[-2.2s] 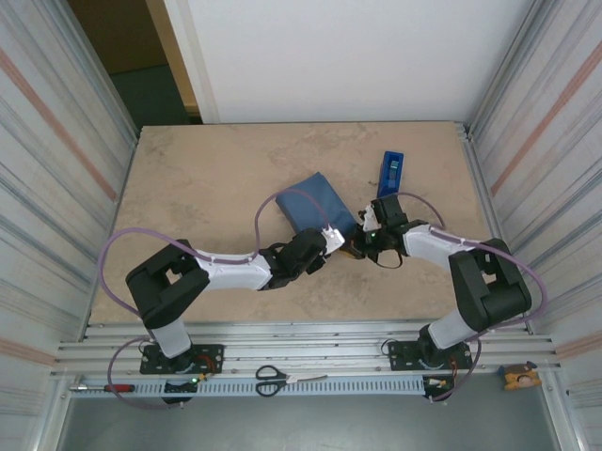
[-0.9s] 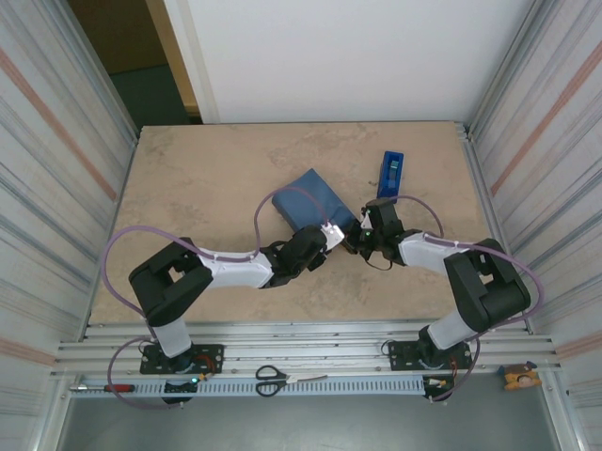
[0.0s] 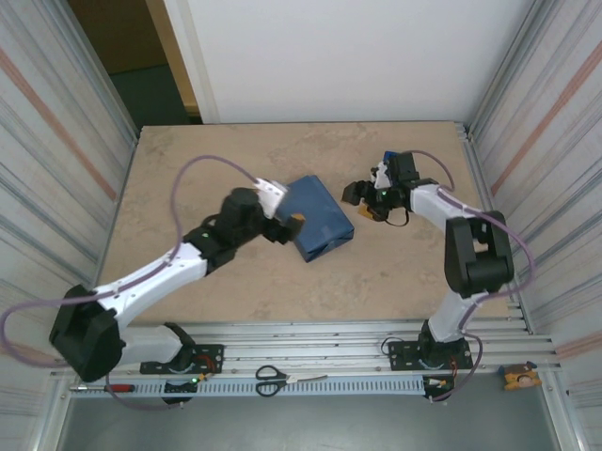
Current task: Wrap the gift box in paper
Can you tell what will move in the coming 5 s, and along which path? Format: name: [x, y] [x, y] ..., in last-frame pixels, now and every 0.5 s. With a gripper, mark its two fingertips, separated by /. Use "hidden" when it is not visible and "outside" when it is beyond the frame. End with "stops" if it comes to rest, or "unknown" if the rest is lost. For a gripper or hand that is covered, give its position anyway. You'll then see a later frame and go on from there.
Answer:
gift box in blue wrapping paper: [310, 217] [308, 219] [308, 219] [307, 218] [305, 216] [306, 216] [306, 216] [308, 233] [310, 251] [311, 257] [312, 250]
robot's left gripper: [271, 198]/[299, 217] [237, 224]/[262, 221] [254, 232]/[272, 227] [260, 227]/[278, 220] [263, 230]/[281, 222] [264, 228]/[282, 219] [273, 220]/[289, 208] [282, 230]/[297, 221] [275, 255]/[296, 245] [281, 249]/[300, 239] [284, 238]/[302, 228]
robot's right gripper: [342, 199]/[358, 210] [332, 218]/[351, 227] [338, 258]/[339, 258] [323, 248]/[324, 248] [320, 244]/[320, 244] [341, 228]/[350, 233] [327, 200]/[343, 209] [322, 229]/[335, 237] [330, 249]/[348, 260] [321, 235]/[337, 245] [322, 229]/[336, 238]

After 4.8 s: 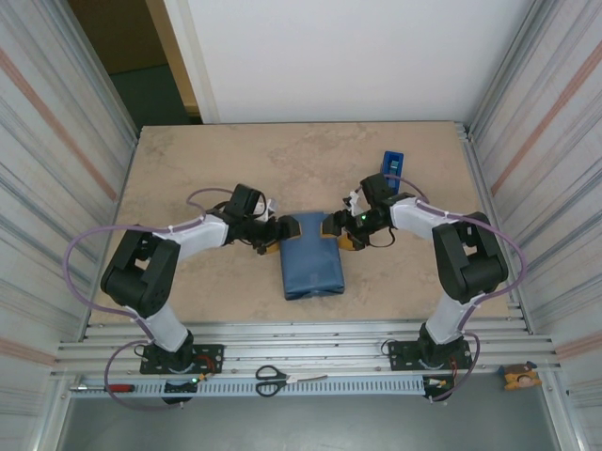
gift box in blue wrapping paper: [311, 256] [314, 241] [316, 232] [314, 217] [314, 221] [312, 211] stops
robot's left gripper: [283, 245]/[301, 235] [286, 229]/[304, 219] [287, 219]/[304, 210] [287, 208]/[304, 202] [287, 215]/[304, 210] [281, 204]/[300, 195] [280, 193]/[299, 188] [260, 211]/[282, 218] [265, 209]/[286, 216] [273, 203]/[294, 211] [283, 202]/[307, 209]
robot's right gripper: [320, 235]/[334, 243] [325, 217]/[339, 225] [327, 209]/[341, 216] [328, 208]/[343, 214] [328, 213]/[342, 218] [325, 197]/[342, 204] [331, 194]/[351, 197] [326, 227]/[351, 210] [320, 207]/[344, 193] [321, 203]/[340, 193] [322, 202]/[340, 195]

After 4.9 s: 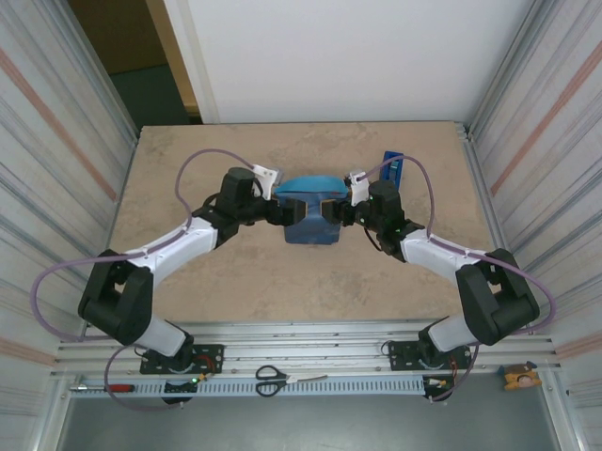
robot's left gripper: [282, 199]/[306, 207] [282, 201]/[303, 205] [285, 203]/[305, 204] [276, 202]/[297, 201] [278, 201]/[296, 200] [284, 202]/[299, 201] [285, 204]/[297, 201] [285, 212]/[297, 208] [287, 214]/[300, 211] [280, 207]/[303, 205] [280, 212]/[305, 214]

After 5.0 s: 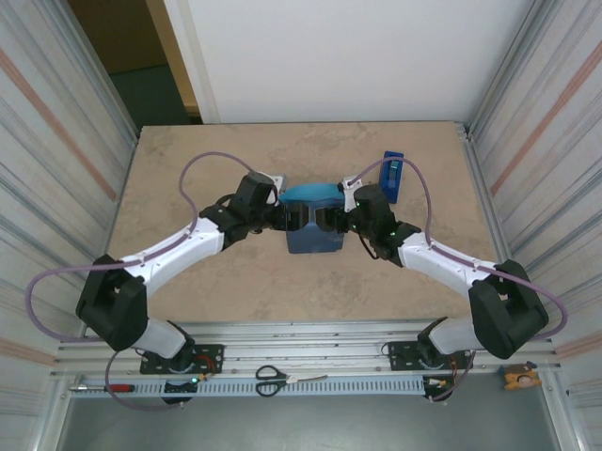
robot's right gripper: [319, 210]/[341, 204] [323, 210]/[346, 203] [335, 206]/[352, 202] [338, 206]/[350, 202] [338, 204]/[348, 201] [338, 203]/[349, 199] [328, 206]/[346, 200] [333, 203]/[342, 201] [338, 202]/[341, 201] stops

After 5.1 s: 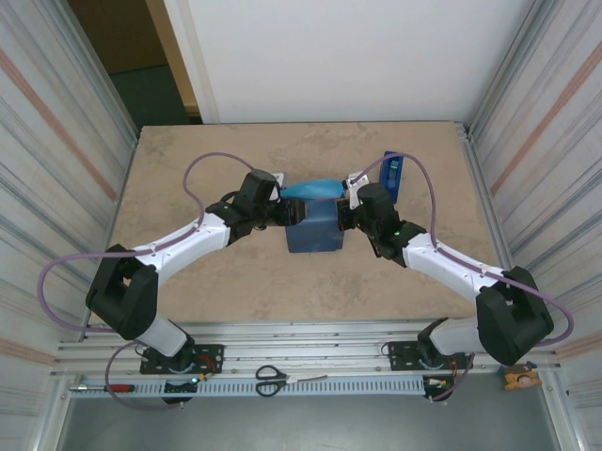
robot's right gripper: [340, 200]/[340, 200] [339, 198]/[340, 197] [337, 194]/[342, 192] [339, 189]/[339, 189] [332, 190]/[349, 184] [339, 203]/[349, 200] [342, 202]/[343, 202] [339, 199]/[344, 198] [340, 193]/[343, 192] [332, 189]/[356, 182] [331, 206]/[354, 202]

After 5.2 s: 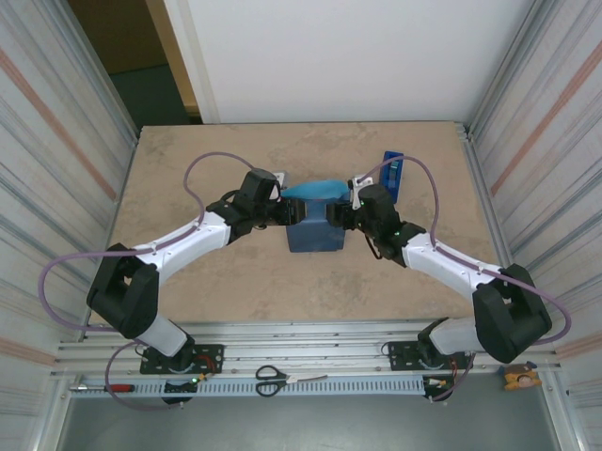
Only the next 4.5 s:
robot's left gripper: [289, 210]/[303, 210] [281, 209]/[302, 210] [280, 209]/[299, 212] [283, 207]/[298, 210] [286, 207]/[295, 208] [284, 205]/[294, 207] stops

